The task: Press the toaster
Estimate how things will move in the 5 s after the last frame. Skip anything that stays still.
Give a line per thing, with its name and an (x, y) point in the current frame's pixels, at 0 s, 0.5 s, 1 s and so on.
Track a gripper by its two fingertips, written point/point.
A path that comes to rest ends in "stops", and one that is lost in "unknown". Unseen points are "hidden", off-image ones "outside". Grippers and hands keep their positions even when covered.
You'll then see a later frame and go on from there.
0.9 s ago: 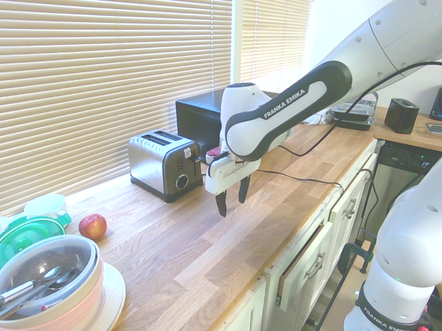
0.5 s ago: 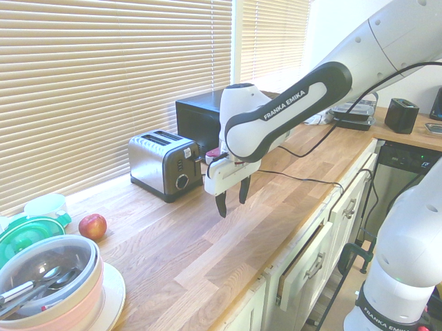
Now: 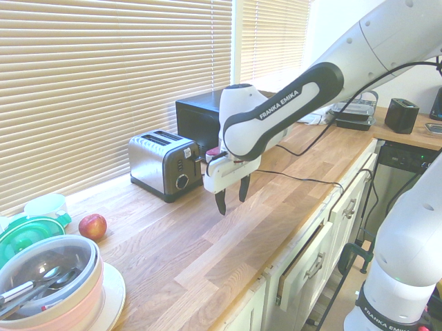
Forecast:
black toaster lever: (198, 159) (198, 159) (198, 159) (198, 159) (198, 159) (198, 159) (198, 160) (198, 162) (197, 169) (197, 174) (197, 173)
robot gripper: (223, 214)/(242, 201) (211, 195)/(224, 186) (199, 176)/(207, 171) (188, 158)/(191, 157) (189, 161)/(192, 160) (193, 161)/(195, 159) (196, 160)/(198, 159) (196, 162)/(199, 161) (196, 168)/(199, 167) (196, 173)/(199, 172) (201, 170)/(203, 168)

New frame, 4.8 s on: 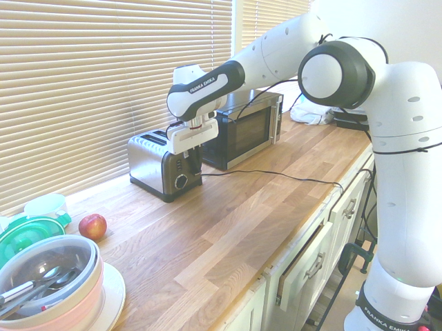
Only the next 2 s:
robot gripper: (195, 173)/(198, 172) (208, 164)/(211, 163) (220, 169)/(223, 168) (227, 190)/(230, 189) (229, 192)/(231, 190)

